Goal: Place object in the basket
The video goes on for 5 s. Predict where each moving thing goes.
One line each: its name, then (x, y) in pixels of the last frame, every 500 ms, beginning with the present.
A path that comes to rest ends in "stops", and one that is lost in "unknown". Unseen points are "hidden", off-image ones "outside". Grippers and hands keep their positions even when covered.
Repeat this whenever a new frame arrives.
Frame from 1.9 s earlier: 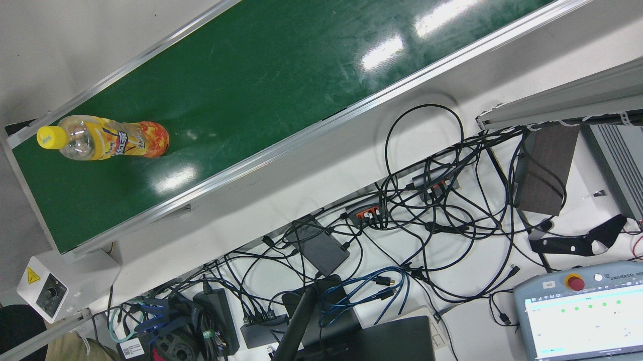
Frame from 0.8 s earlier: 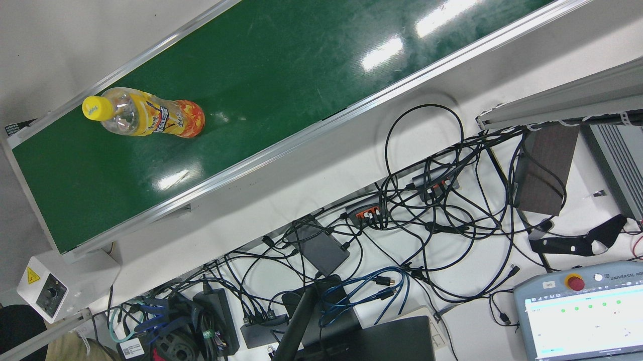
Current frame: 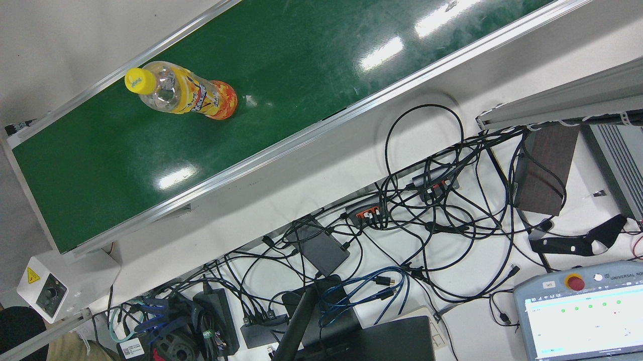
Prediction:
iced tea bottle with yellow cap: (182, 90) (206, 77) (234, 61) (264, 45) (293, 30) (321, 22) (351, 16) (389, 9) hidden hidden hidden

